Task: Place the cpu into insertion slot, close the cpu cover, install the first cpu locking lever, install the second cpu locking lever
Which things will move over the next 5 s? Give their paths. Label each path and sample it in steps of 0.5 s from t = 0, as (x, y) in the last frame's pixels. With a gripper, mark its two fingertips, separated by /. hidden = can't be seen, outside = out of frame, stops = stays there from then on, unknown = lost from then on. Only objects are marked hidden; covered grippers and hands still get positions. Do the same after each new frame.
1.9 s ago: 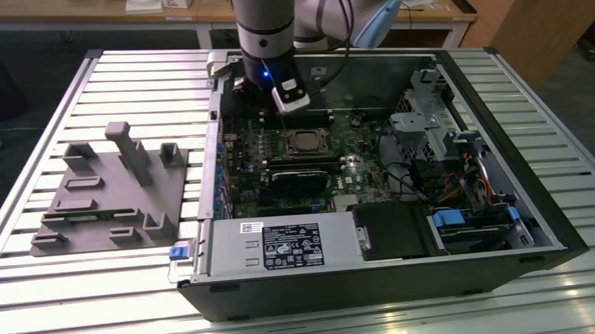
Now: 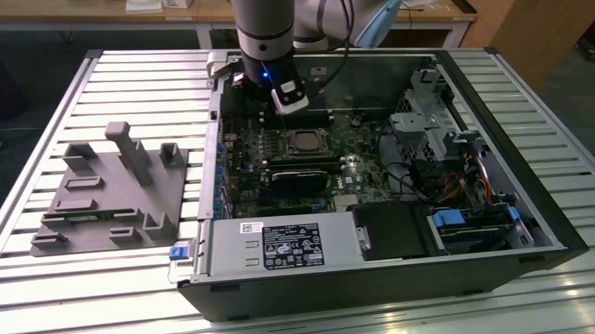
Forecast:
first metal CPU locking lever: (282, 117) (286, 116) (293, 118) (300, 121) stops
gripper: (274, 116)/(274, 116) (280, 116)/(280, 116) (289, 115)/(288, 115) (297, 115)/(297, 115) (305, 115)/(305, 115) (308, 114)/(307, 114) (308, 115)/(307, 115) (308, 117)/(308, 117) (308, 120)/(308, 120) stops

